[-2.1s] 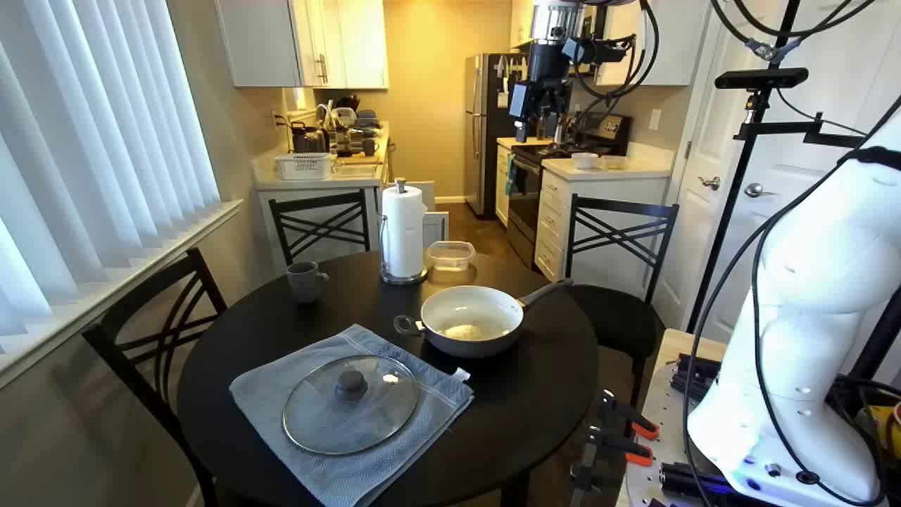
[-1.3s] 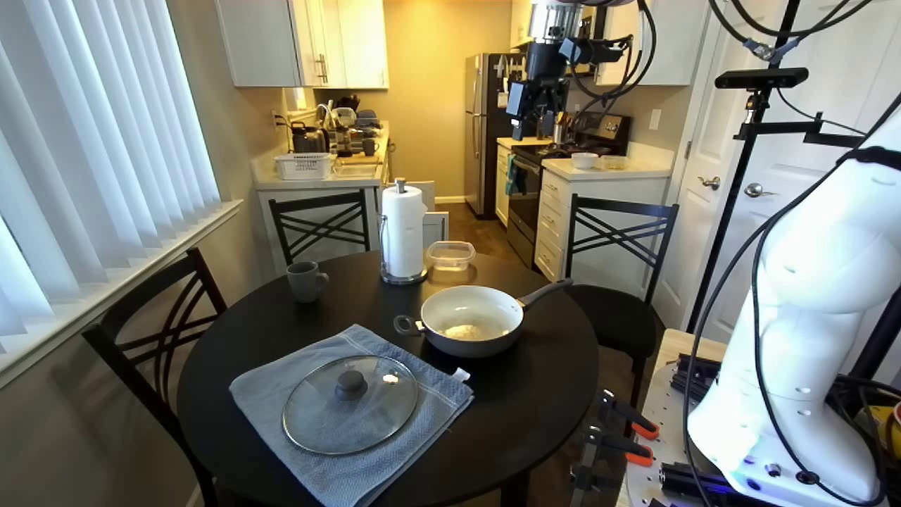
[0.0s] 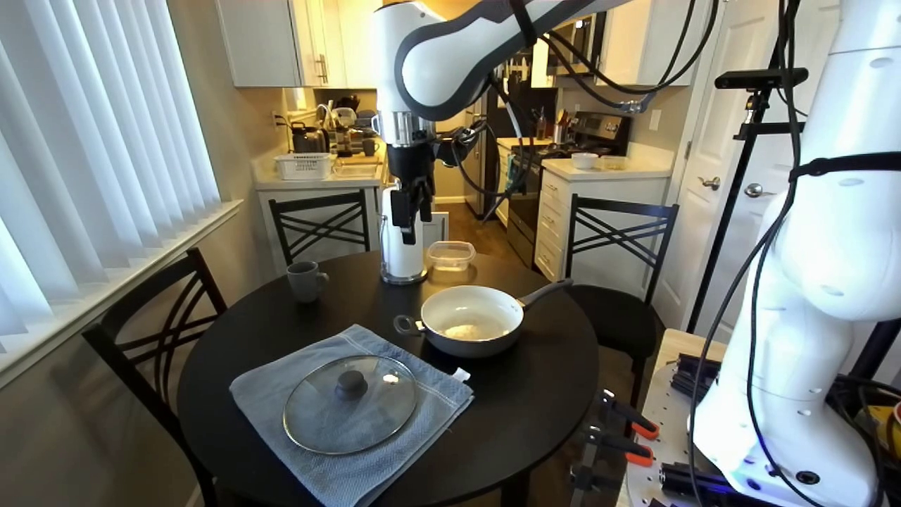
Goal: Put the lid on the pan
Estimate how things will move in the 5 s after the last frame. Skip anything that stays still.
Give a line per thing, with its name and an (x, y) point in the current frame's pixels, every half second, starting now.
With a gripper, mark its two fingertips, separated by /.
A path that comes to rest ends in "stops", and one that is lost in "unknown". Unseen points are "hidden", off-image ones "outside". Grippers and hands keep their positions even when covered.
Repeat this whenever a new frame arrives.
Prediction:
gripper: (426, 221)/(411, 242) (423, 231)/(408, 253) (397, 310)/(386, 340) (380, 325)/(368, 355) (363, 346)/(350, 377) (349, 369)/(336, 402) (348, 369)/(333, 402) (353, 364)/(334, 396) (365, 362)/(345, 392) (368, 366)/(347, 396) (368, 371)/(347, 401)

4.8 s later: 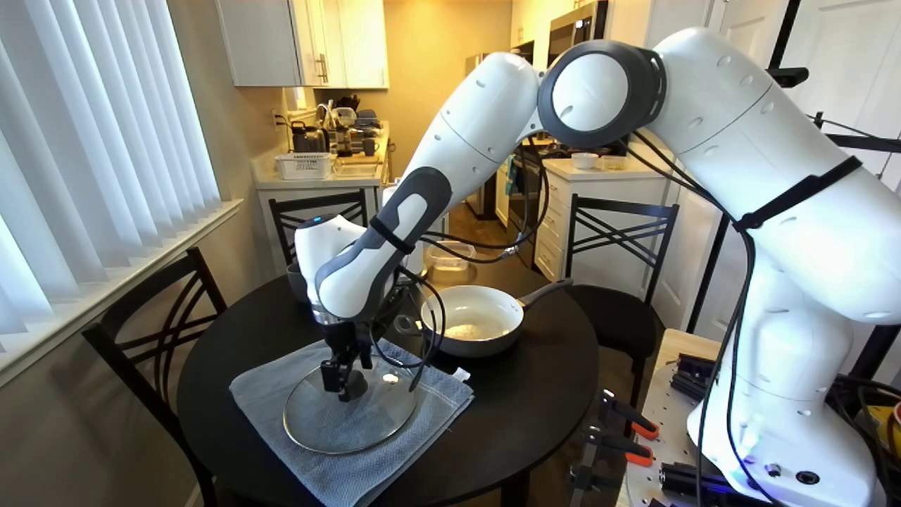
glass lid with gray knob: (351, 403) (351, 403) (351, 403) (350, 403) (346, 400) (349, 381) (385, 339) (439, 313) (459, 312) (471, 307) (473, 305)
gripper: (367, 369)/(347, 398) (364, 372)/(344, 402) (361, 375)/(342, 402) (357, 376)/(344, 394) (356, 375)/(343, 393) (354, 356)/(340, 374) (393, 311)/(379, 324) (453, 293)/(438, 301) (478, 297)/(463, 305) (479, 289)/(463, 296) (483, 289)/(466, 295)

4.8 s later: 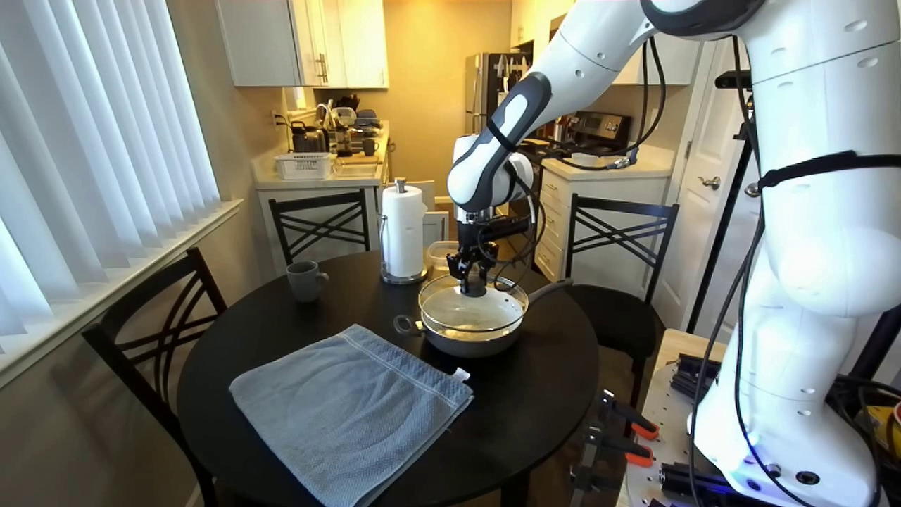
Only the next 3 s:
gripper: (482, 285)/(465, 292) (483, 296)/(466, 302) (478, 291)/(461, 297) (477, 292)/(460, 298) (476, 294)/(455, 301) (475, 291)/(445, 299) (474, 287)/(445, 295)

